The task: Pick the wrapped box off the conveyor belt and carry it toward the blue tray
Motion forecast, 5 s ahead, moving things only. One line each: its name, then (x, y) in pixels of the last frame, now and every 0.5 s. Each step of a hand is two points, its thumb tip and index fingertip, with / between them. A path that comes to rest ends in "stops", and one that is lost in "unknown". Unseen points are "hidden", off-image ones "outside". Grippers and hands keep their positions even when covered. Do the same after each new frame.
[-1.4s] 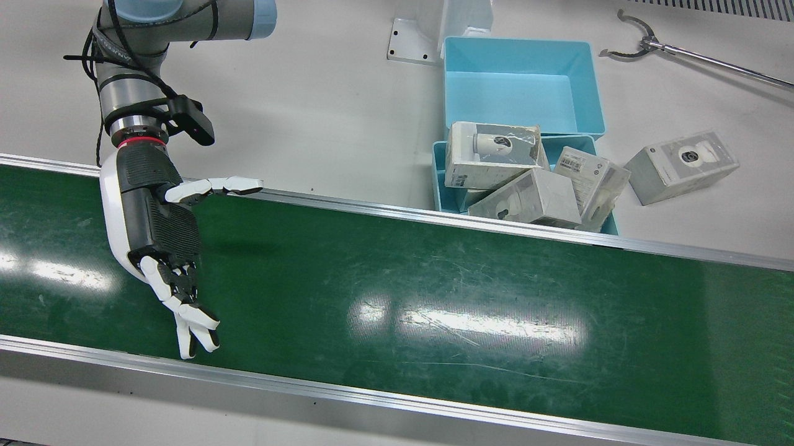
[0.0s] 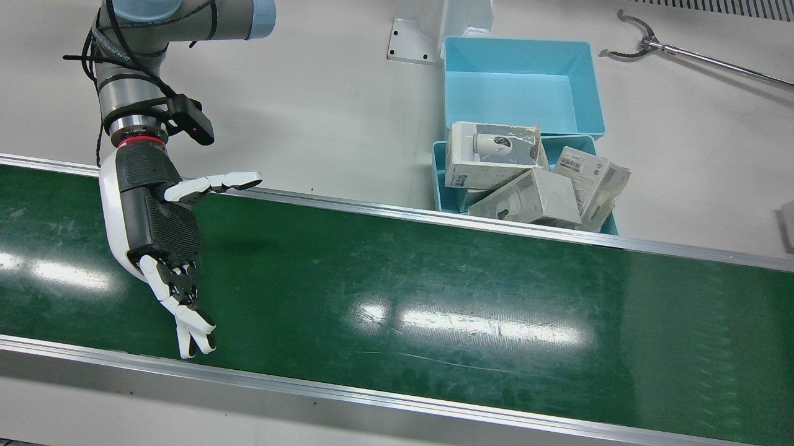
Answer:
plastic-wrapped white box: (792, 227) hidden hidden hidden hidden hidden (788, 363) (779, 359) (771, 354) (759, 348) (738, 342)
five-fingered robot hand: (261, 178)/(215, 328) (264, 179)/(222, 325) (268, 179)/(229, 322) (269, 179)/(232, 320) (266, 178)/(229, 322) (266, 183)/(229, 324) (266, 190)/(231, 327) (267, 190)/(232, 327) (268, 190)/(234, 326) (271, 190)/(238, 323) (276, 191)/(249, 313)

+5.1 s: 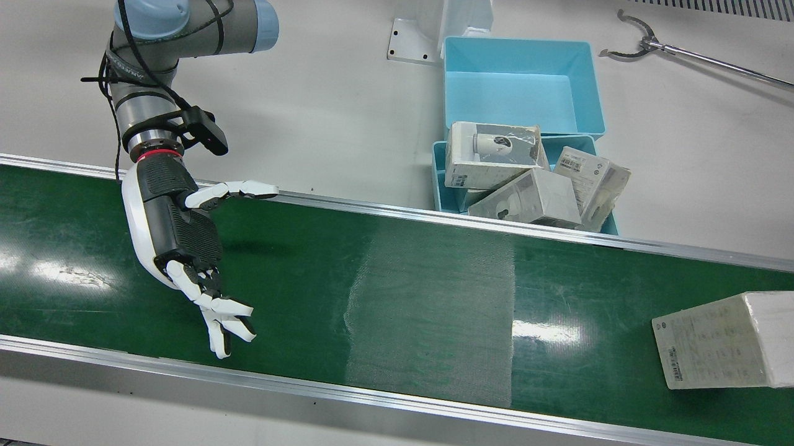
plastic-wrapped white box: (733, 341) (706, 336) (680, 331) (653, 326) (620, 321) (588, 316) (557, 312) (525, 308) (493, 304) (461, 299) (429, 294)
blue tray filled with white boxes: (526, 187) (526, 187) (526, 187) (526, 187) (526, 187) (526, 187) (526, 187) (526, 187) (526, 187) (594, 191) (666, 194)
long metal reacher tool: (695, 57) (695, 57) (695, 57) (695, 57) (695, 57) (695, 57) (695, 57) (697, 56) (708, 46) hidden hidden
five-fingered robot hand: (278, 191)/(252, 311) (268, 193)/(239, 319) (259, 196)/(226, 327) (250, 198)/(212, 336) (240, 203)/(202, 332) (237, 204)/(198, 332) (236, 204)/(196, 333) (234, 204)/(193, 334) (234, 201)/(193, 333) (235, 204)/(195, 333) (236, 208)/(197, 333)

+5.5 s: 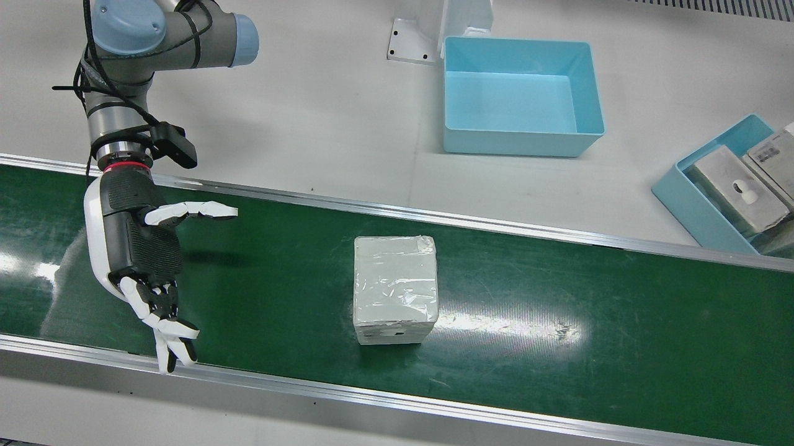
plastic-wrapped white box: (395, 289) (361, 284) (327, 280) (294, 276) (264, 272) (247, 267) (230, 262) (322, 217) (451, 158) (534, 130) (571, 132)
empty blue tray: (522, 95) (515, 126) (508, 156) (505, 168) (504, 177) stops
blue tray filled with white boxes: (742, 198) (742, 198) (742, 198) (742, 198) (744, 196) (756, 182) (769, 168) (781, 188) (776, 199) (772, 203) (773, 206)
long metal reacher tool: hidden hidden (645, 198) (654, 114) (661, 44) (659, 45) stops
five-fingered robot hand: (237, 212)/(198, 333) (238, 214)/(198, 336) (238, 216)/(198, 338) (245, 214)/(207, 338) (249, 212)/(217, 336) (240, 214)/(232, 324) (231, 215)/(246, 311) (305, 183)/(314, 258) (420, 133)/(448, 194) (504, 101)/(548, 164) (552, 90)/(601, 165)

